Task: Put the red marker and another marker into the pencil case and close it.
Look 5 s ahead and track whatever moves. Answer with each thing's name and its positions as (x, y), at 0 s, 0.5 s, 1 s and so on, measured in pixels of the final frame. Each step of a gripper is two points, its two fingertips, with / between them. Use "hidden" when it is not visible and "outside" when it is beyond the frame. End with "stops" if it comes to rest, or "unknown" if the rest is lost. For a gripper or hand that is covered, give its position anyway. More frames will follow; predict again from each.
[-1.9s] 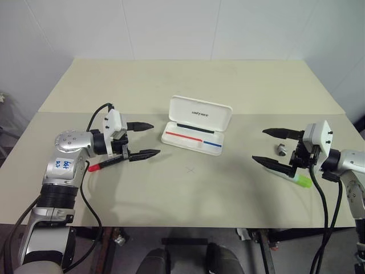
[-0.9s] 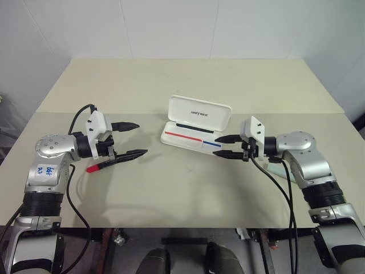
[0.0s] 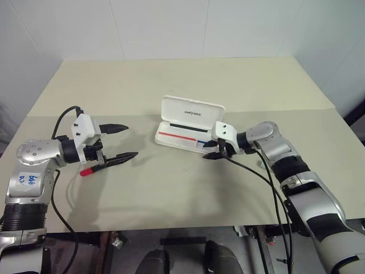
white pencil case: (190, 125) (188, 126) (198, 148) (200, 151) (198, 150) (198, 150) (202, 150) (200, 150) (197, 148) (198, 148) (201, 148)
red and black marker: (102, 166) (100, 167) (98, 168) (98, 167) (97, 167) (96, 167) (100, 165) (99, 166) (106, 163) (151, 156) (181, 154)
green highlighter: (280, 172) (278, 170) (275, 168) (274, 167) (273, 167) (274, 167) (280, 169) (277, 168) stops
left gripper: (129, 127)/(138, 153) (129, 126)/(138, 152) (130, 128)/(139, 153) (133, 130)/(142, 155) (130, 133)/(139, 158) (106, 142)/(117, 166) (93, 151)/(105, 171) (95, 158)/(102, 170) (106, 160)/(109, 166) (150, 153)/(152, 161) (179, 150)/(181, 158)
right gripper: (203, 146)/(202, 157) (203, 149)/(202, 156) (218, 171)/(218, 176) (221, 174)/(220, 178) (216, 165)/(217, 175) (221, 133)/(223, 162) (215, 127)/(215, 162) (211, 129)/(210, 164) (212, 128)/(210, 163) (221, 128)/(218, 161) (238, 137)/(232, 167)

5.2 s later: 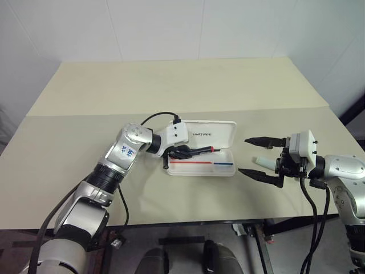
green highlighter: (277, 167) (277, 167) (277, 167) (274, 166) (271, 165) (257, 162) (211, 159) (190, 165) (186, 166) stops
left gripper: (190, 148)/(192, 156) (199, 148)/(201, 164) (194, 143)/(194, 171) (173, 144)/(172, 173) (159, 141)/(159, 171) (147, 140)/(148, 170) (143, 144)/(145, 172) (140, 148)/(143, 175) (144, 146)/(147, 174) (152, 141)/(155, 168) (161, 135)/(164, 163)
right gripper: (244, 140)/(238, 170) (244, 140)/(236, 169) (254, 143)/(245, 166) (261, 149)/(254, 168) (265, 154)/(260, 168) (257, 157)/(254, 167) (211, 154)/(210, 165) (190, 160)/(189, 172) (199, 156)/(196, 168) (233, 145)/(224, 157) (266, 134)/(251, 146)

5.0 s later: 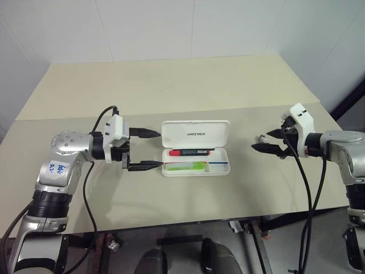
small grey metal piece: (262, 140) (262, 141) (261, 140) (249, 145) (228, 159) (219, 166) (219, 168) (219, 168) (218, 168) (220, 168) hidden
left gripper: (161, 135)/(164, 163) (171, 132)/(174, 159) (173, 131)/(177, 159) (168, 135)/(172, 164) (159, 142)/(162, 170) (156, 143)/(160, 171) (155, 142)/(159, 170) (149, 139)/(154, 164) (139, 133)/(142, 146) (144, 124)/(145, 126) (161, 141)/(162, 143)
right gripper: (266, 134)/(251, 146) (266, 138)/(254, 144) (259, 137)/(253, 141) (246, 142)/(243, 147) (223, 156)/(224, 162) (215, 163)/(216, 169) (215, 152)/(217, 167) (224, 132)/(225, 159) (246, 130)/(244, 158) (244, 127)/(240, 154) (241, 128)/(237, 153)

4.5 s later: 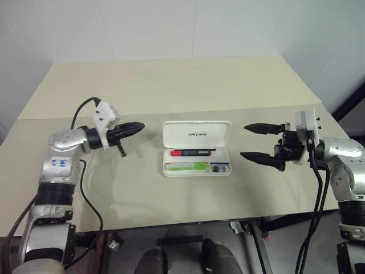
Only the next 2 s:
white pencil case: (197, 148) (199, 154) (200, 160) (199, 162) (197, 163)
left gripper: (144, 124)/(145, 126) (161, 141)/(162, 143) (178, 157)/(179, 159) (185, 162)/(185, 163) (175, 145)/(176, 147)
right gripper: (244, 127)/(240, 154) (241, 128)/(237, 153) (239, 128)/(233, 153) (236, 129)/(229, 154) (234, 131)/(227, 155)

